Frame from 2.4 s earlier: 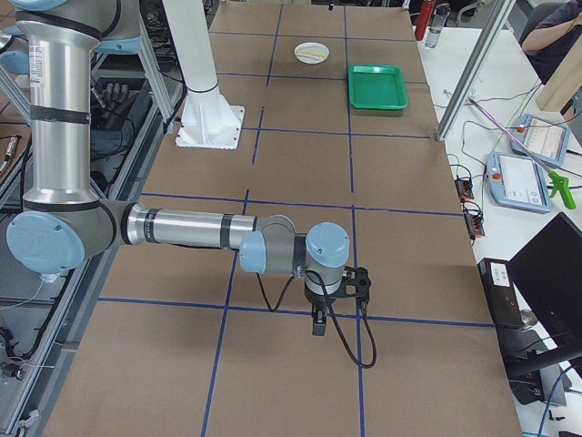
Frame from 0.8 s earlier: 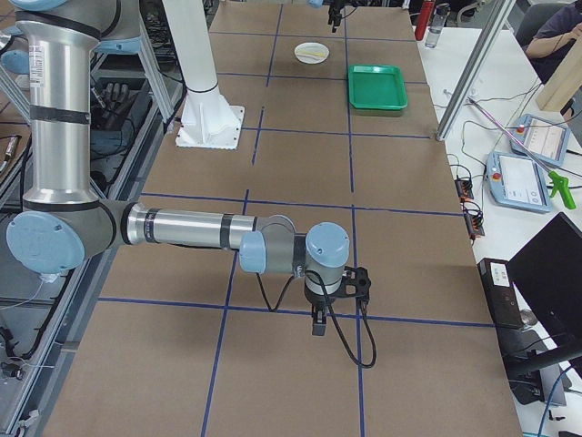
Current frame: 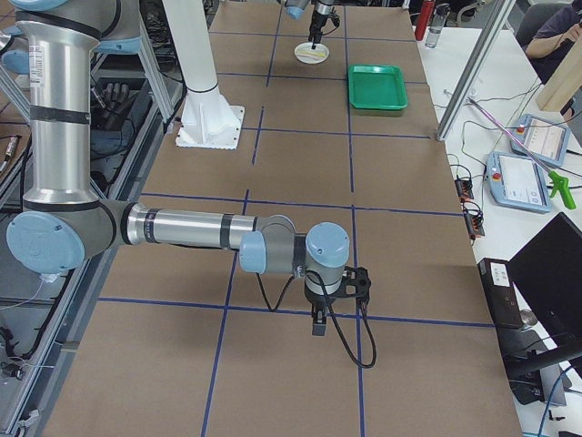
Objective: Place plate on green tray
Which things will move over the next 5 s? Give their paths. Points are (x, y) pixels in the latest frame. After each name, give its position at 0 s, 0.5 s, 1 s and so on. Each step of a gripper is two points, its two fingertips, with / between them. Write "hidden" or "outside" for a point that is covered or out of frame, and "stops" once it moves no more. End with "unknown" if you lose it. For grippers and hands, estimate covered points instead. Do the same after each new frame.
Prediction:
white plate with yellow utensils: (312, 53) (312, 53) (312, 53) (312, 53) (308, 54) (306, 53) (311, 48) (328, 48) (352, 51) (372, 59) (377, 70)
right gripper: (314, 49)/(310, 42) (310, 49)/(307, 42) (307, 49)/(305, 42) (304, 48)/(302, 43) (303, 48)/(301, 44) (303, 46)/(302, 43) (308, 40)/(306, 38) (323, 39)/(321, 37) (344, 42)/(342, 40) (362, 49)/(360, 47) (366, 61)/(365, 59)

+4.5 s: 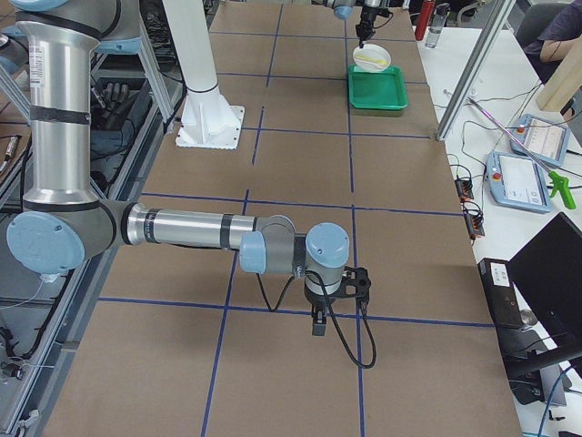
white plate with yellow utensils: (372, 58) (377, 69) (381, 80) (380, 84) stops
right gripper: (362, 48)/(360, 46) (366, 60)/(364, 58) (370, 71)/(368, 69) (371, 72)/(364, 68) (369, 62)/(359, 56) (363, 46)/(353, 39) (354, 34)/(346, 27) (343, 25)/(337, 18) (335, 16)/(331, 9) (331, 10)/(330, 5) (331, 10)/(330, 5)

